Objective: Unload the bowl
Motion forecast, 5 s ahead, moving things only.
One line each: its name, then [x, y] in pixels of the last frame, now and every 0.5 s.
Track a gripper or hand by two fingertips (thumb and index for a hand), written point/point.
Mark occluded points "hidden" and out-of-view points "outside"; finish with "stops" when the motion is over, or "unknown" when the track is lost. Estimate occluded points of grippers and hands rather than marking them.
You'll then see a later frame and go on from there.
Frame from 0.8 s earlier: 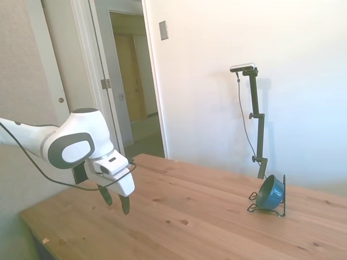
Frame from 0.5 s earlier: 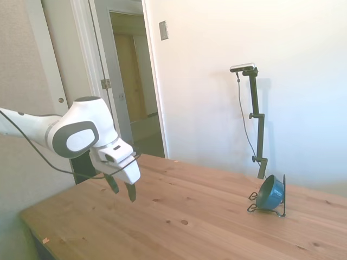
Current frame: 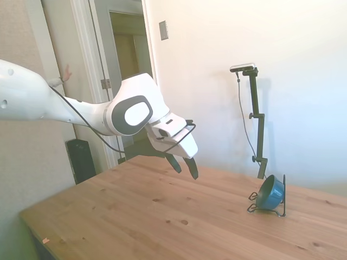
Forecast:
blue bowl: [270, 193] [270, 193] [270, 193] [270, 193] [270, 193] [270, 193] [270, 193] [269, 193] [268, 193] [268, 193] [246, 181]
human hand: [72, 73]/[68, 64] [82, 73]/[79, 66] [83, 73]/[79, 66] [83, 74]/[79, 66] [83, 74]/[79, 66] outside outside outside outside outside outside
gripper: [179, 179]/[164, 173] [220, 172]/[204, 168] [264, 170]/[245, 168] [286, 184]/[266, 182] [285, 181]/[267, 181] [281, 179]/[263, 179] [280, 181]/[262, 181] [276, 181]/[263, 181] [277, 185]/[270, 185] [270, 190]/[270, 190] [253, 176]/[253, 176]

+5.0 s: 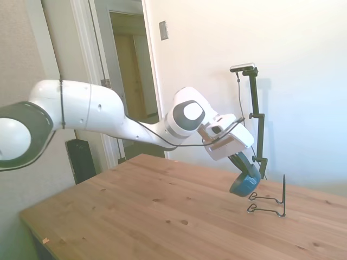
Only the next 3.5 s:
blue bowl: [246, 181] [199, 178] [178, 183] [174, 192] [181, 197] stops
gripper: [253, 176]/[253, 176] [207, 174]/[207, 174] [184, 181]/[184, 181] [184, 196]/[184, 196] [193, 202]/[193, 202] [194, 203]/[194, 203] [198, 203]/[194, 199] [197, 179]/[186, 174]

